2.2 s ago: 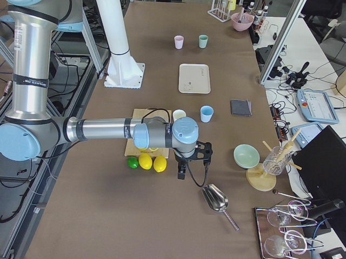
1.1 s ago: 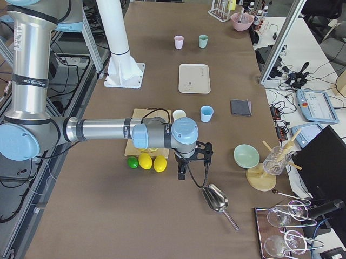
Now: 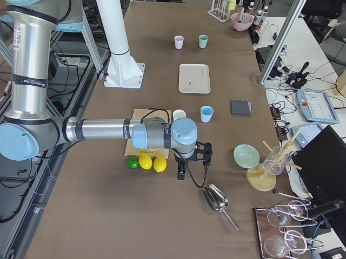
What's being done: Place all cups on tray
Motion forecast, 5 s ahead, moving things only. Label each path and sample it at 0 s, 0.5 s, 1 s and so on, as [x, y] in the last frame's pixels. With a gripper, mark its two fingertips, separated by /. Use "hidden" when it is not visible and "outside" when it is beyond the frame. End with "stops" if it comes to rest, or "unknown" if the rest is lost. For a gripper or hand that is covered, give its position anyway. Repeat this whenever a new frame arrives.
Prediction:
robot's left gripper: outside outside outside outside outside outside outside outside/[202, 1] stops
robot's right gripper: [185, 156]/[182, 175] [184, 156]/[182, 175] [184, 156]/[181, 175] [184, 156]/[182, 175] [184, 156]/[182, 175] [185, 155]/[183, 174] [191, 143]/[189, 161] [198, 118]/[196, 135] [193, 108]/[192, 123] [185, 110]/[184, 123] [180, 111]/[179, 124]

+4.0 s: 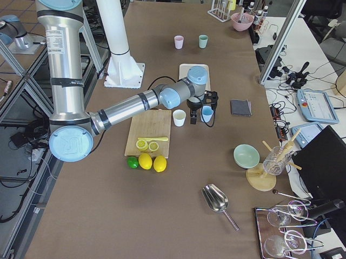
cream cup: [179, 118] [179, 118] [179, 118] [179, 118] [180, 113] [185, 94] [189, 80] [187, 78] [188, 78] [190, 79] [190, 81]
robot's left gripper: outside/[202, 2] outside/[201, 2] outside/[201, 2] outside/[200, 2] outside/[200, 2] [200, 1]/[200, 4] [194, 13]/[195, 16] [190, 19]/[190, 23] [188, 22]/[188, 25] [185, 25]/[184, 29] [182, 27]/[181, 32]
robot's right gripper: [193, 108]/[192, 122] [184, 110]/[183, 123] [180, 112]/[179, 124] [180, 118]/[179, 126] [180, 117]/[180, 117] [186, 97]/[186, 97] [188, 81]/[188, 81] [186, 80]/[186, 80] [188, 80]/[188, 80] [189, 81]/[189, 82] [190, 82]/[190, 83]

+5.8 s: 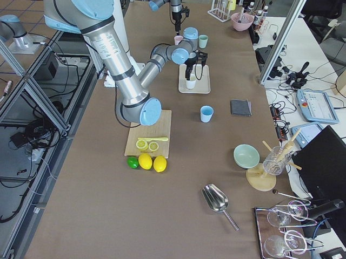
pink cup: [179, 42] [179, 42] [178, 42] [179, 41] [185, 42] [186, 51] [186, 56] [186, 57] [184, 61] [184, 64] [184, 65]
robot's left gripper: [179, 29]/[178, 34] [179, 35]/[178, 39] [179, 39]/[178, 40] [179, 36]/[179, 37] [186, 38]/[186, 39] [186, 50]/[186, 50] [186, 52]/[186, 53] [185, 53]/[185, 53] [183, 58]/[183, 58] [183, 61]/[183, 61] [184, 62]/[184, 62]
robot's right gripper: [191, 70]/[188, 80] [192, 70]/[189, 80] [198, 74]/[195, 85] [204, 82]/[203, 93] [207, 96]/[208, 107] [212, 109]/[214, 120] [209, 109]/[211, 121] [205, 112]/[206, 123] [204, 112]/[205, 123] [204, 113]/[205, 123] [205, 116]/[205, 118]

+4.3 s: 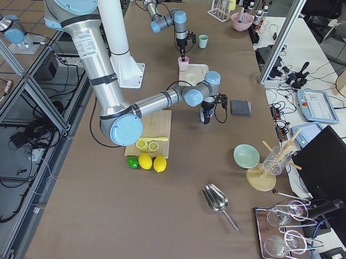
blue cup: [207, 114] [208, 110] [209, 107] [210, 97] [211, 83] [207, 80] [204, 81] stops
robot's left gripper: [183, 60]/[183, 60] [184, 62]/[184, 62] [186, 60]/[186, 62] [192, 48]/[192, 53] [198, 36]/[197, 41] [202, 28]/[201, 33] [205, 24]/[204, 30] [207, 25]/[205, 30] [208, 27]/[206, 33] [206, 31]/[205, 36] [204, 37]/[203, 39]
robot's right gripper: [204, 112]/[205, 123] [205, 115]/[205, 121] [208, 112]/[208, 112] [211, 98]/[211, 99] [211, 85]/[211, 86] [207, 84]/[207, 85] [202, 83]/[202, 85] [204, 75]/[202, 83] [210, 70]/[208, 80] [213, 67]/[210, 77] [214, 68]/[212, 79]

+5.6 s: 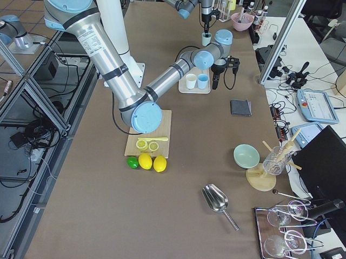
green cup: [206, 39] [203, 49] [201, 58] [200, 63] [201, 66] stops
robot's left gripper: [206, 36]/[206, 36] [206, 40]/[206, 40] [199, 56]/[199, 56] [200, 62]/[200, 63] [201, 60]/[201, 62] [205, 36]/[204, 42] [211, 11]/[211, 17] outside/[208, 5] outside outside outside
robot's right gripper: [215, 76]/[214, 88] [214, 91]/[214, 103] [213, 104]/[214, 117] [213, 108]/[214, 121] [212, 111]/[213, 125] [207, 123]/[208, 138] [198, 145]/[199, 162] [191, 159]/[192, 178] [191, 164]/[192, 184] [196, 159]/[196, 178] [196, 160]/[195, 179]

